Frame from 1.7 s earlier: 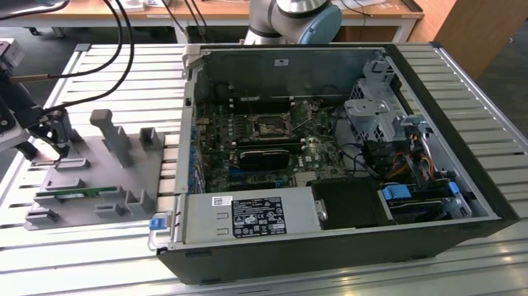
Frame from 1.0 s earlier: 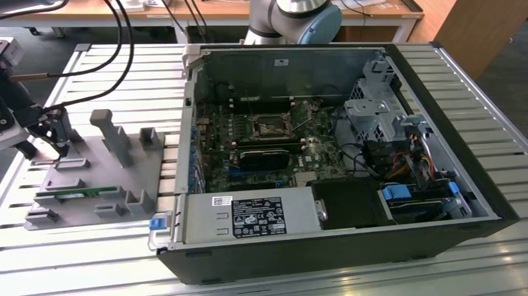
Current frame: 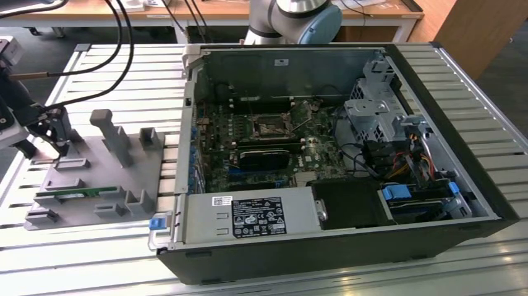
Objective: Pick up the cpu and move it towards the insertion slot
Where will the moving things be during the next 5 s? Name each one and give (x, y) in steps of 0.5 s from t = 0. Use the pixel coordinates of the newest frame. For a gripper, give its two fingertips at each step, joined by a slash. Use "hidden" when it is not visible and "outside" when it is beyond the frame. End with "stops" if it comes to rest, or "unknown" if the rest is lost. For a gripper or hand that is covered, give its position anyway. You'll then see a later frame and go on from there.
square metallic CPU: (45, 153) (45, 152) (45, 152) (44, 151) (42, 149) (42, 148) (41, 147) (39, 145) (38, 144) (36, 141) (34, 139)
gripper: (66, 151)/(39, 153) (66, 150)/(39, 152) (66, 150)/(39, 152) (65, 148)/(38, 149) (64, 146)/(37, 148) (63, 145)/(36, 146) (62, 144)/(35, 145) (61, 142)/(33, 144) (60, 140)/(32, 142) (58, 138)/(30, 140) (56, 136)/(28, 137)

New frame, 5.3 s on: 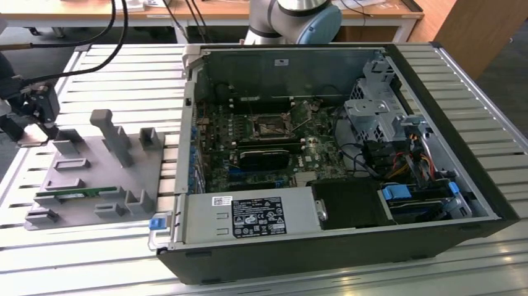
square metallic CPU: (33, 137) (30, 135) (28, 132) (25, 129) (23, 126) (21, 124) (18, 121) (16, 119) (14, 116) (11, 114) (9, 110)
gripper: (55, 134)/(27, 136) (53, 131)/(24, 133) (51, 129)/(22, 131) (49, 126)/(20, 128) (47, 124)/(18, 126) (46, 122)/(15, 124) (44, 120)/(13, 121) (42, 118)/(11, 119) (40, 115)/(9, 117) (38, 112)/(7, 114) (36, 109)/(4, 111)

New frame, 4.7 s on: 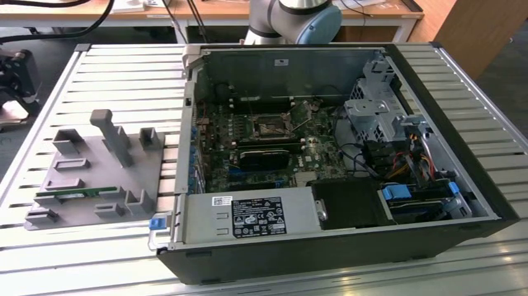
square metallic CPU: (10, 113) (8, 109) (5, 105) (3, 101) (1, 97) hidden hidden hidden hidden hidden hidden
gripper: (37, 111)/(6, 113) (35, 108)/(3, 110) (32, 104)/outside (29, 100)/outside (26, 96)/outside (22, 91)/outside (20, 88)/outside (15, 82)/outside (14, 79)/outside (19, 79)/outside (27, 78)/outside

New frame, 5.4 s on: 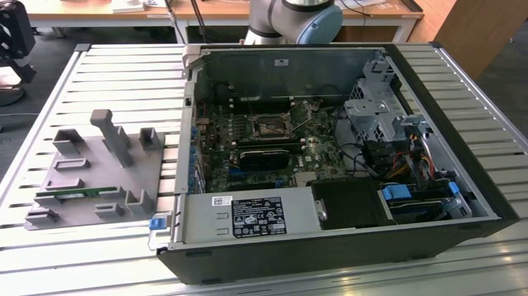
square metallic CPU: (3, 79) (7, 78) (12, 78) (15, 78) (18, 78) (20, 78) (22, 78) (25, 78) (27, 77) stops
gripper: (32, 78)/outside (36, 78)/(1, 79) (41, 78)/(6, 79) (44, 78)/(10, 79) (47, 78)/(12, 79) (49, 77)/(14, 79) (51, 77)/(16, 79) (52, 77)/(18, 79) (55, 77)/(20, 79) (57, 77)/(23, 79) (60, 77)/(25, 78)

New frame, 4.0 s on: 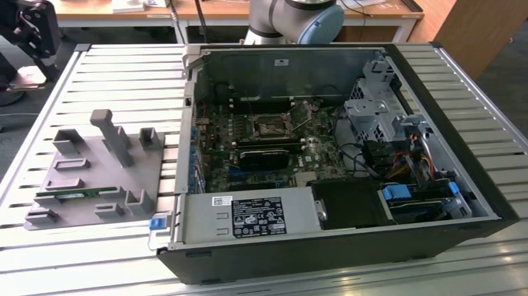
square metallic CPU: (27, 77) (29, 77) (31, 77) (33, 77) (36, 77) (38, 77) (41, 77) (44, 77) (47, 77) (51, 76) (54, 76)
gripper: (55, 77)/(20, 79) (57, 77)/(23, 79) (60, 77)/(25, 78) (61, 77)/(27, 78) (62, 77)/(28, 78) (65, 77)/(30, 78) (68, 77)/(34, 78) (70, 77)/(36, 78) (73, 77)/(38, 78) (76, 77)/(42, 78) (79, 77)/(45, 78)

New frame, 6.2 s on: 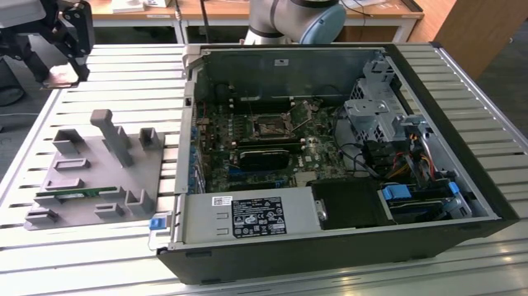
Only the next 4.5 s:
square metallic CPU: (61, 76) (64, 76) (67, 76) (70, 76) (73, 76) (77, 76) (80, 76) (83, 76) (86, 76) (89, 76)
gripper: (86, 76)/(52, 78) (88, 76)/(54, 78) (91, 76)/(57, 78) (94, 76)/(60, 77) (97, 76)/(63, 77) (100, 76)/(67, 77) (103, 76)/(69, 77) (105, 76)/(72, 77) (109, 76)/(75, 77) (111, 76)/(78, 77)

